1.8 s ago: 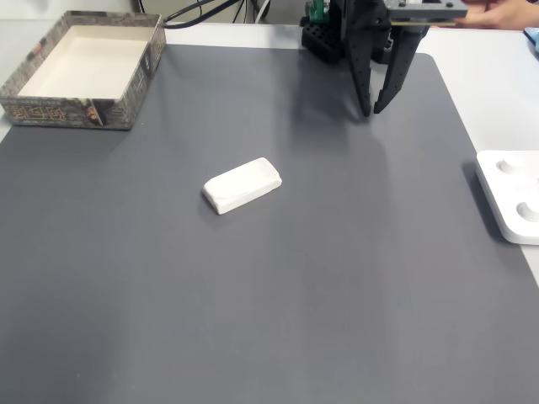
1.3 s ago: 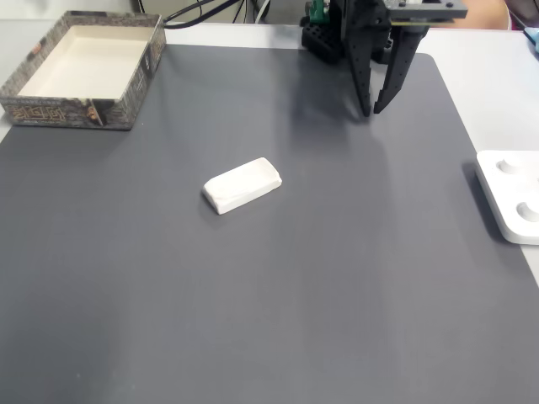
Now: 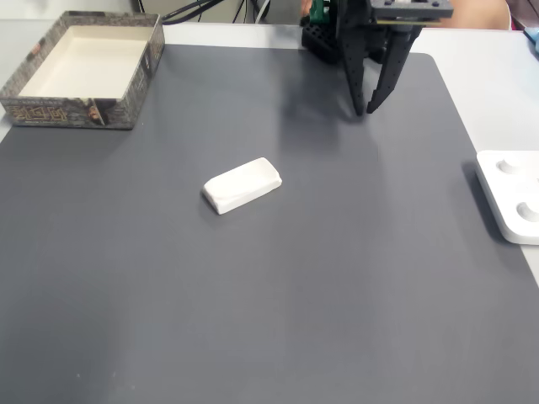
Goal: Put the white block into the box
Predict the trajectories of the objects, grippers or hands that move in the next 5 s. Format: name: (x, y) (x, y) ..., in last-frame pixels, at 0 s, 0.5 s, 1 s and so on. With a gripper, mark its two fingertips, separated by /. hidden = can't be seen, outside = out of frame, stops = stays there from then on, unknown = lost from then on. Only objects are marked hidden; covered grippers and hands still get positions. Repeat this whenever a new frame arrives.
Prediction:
black robot gripper: (360, 115)/(369, 113) (355, 91)/(365, 88) outside outside (251, 82)/(260, 82) (249, 94)/(257, 95) (245, 115)/(250, 117) (241, 136)/(244, 139) (241, 143)/(243, 148) stops

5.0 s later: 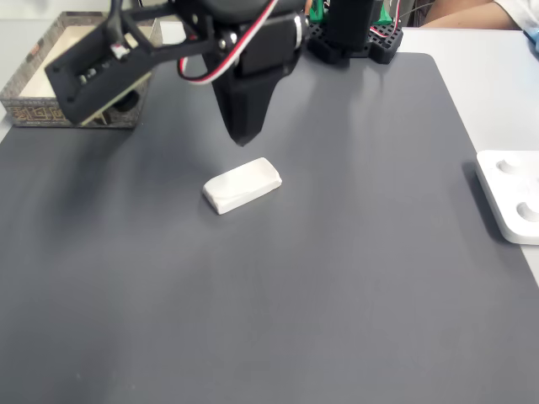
black robot gripper: (239, 141)/(242, 146) (238, 139)/(259, 160) (236, 144)/(268, 176) (233, 155)/(266, 186) (230, 156)/(267, 190) (230, 159)/(263, 194) (231, 163)/(259, 199) (232, 167)/(254, 205) (233, 172)/(253, 206) (234, 176)/(252, 207) (233, 171)/(250, 202)

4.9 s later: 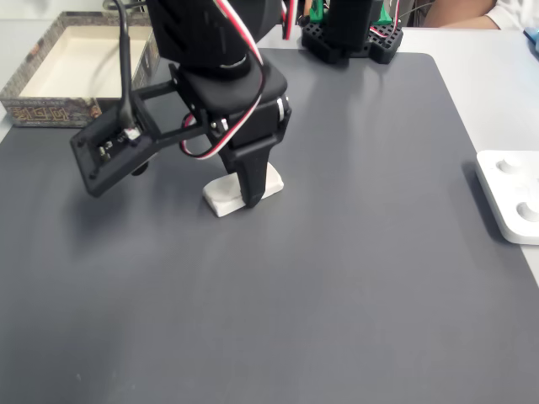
white block: (243, 189) (237, 163) (232, 137) (215, 104) (151, 41) (97, 29) (92, 33) (95, 40) (88, 51) (84, 61) (84, 70)
black robot gripper: (234, 176)/(252, 207) (231, 151)/(245, 181) (227, 126)/(239, 155) (212, 94)/(219, 121) (150, 32)/(149, 56) (99, 20)/(95, 42) (87, 24)/(97, 44) (84, 33)/(108, 49) (74, 46)/(105, 58) (68, 58)/(105, 67) (67, 66)/(107, 74)

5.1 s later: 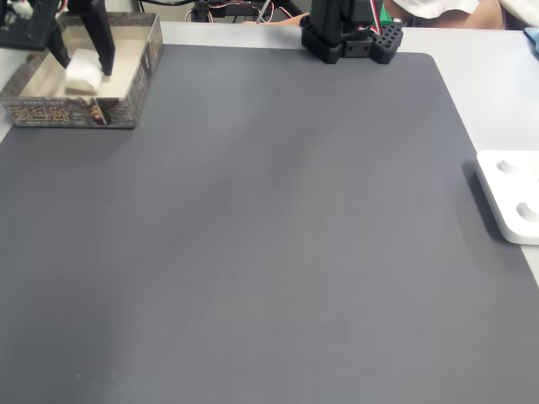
black robot gripper: (67, 67)/(108, 76) (61, 58)/(116, 66) (68, 28)/(125, 40) (109, 13)/(167, 29) (215, 66)/(261, 79) (292, 87)/(303, 85) (356, 66)/(369, 63) (405, 87)/(420, 83) (393, 99)/(405, 96) (383, 110)/(393, 107) (378, 117)/(387, 114)

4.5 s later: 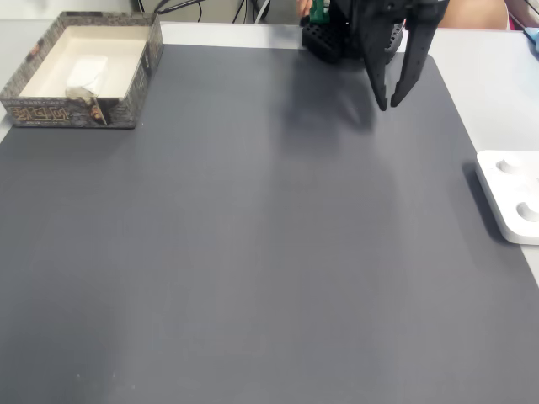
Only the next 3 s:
black robot gripper: (383, 110)/(393, 107) (378, 117)/(387, 114) (369, 116)/(378, 113) stops

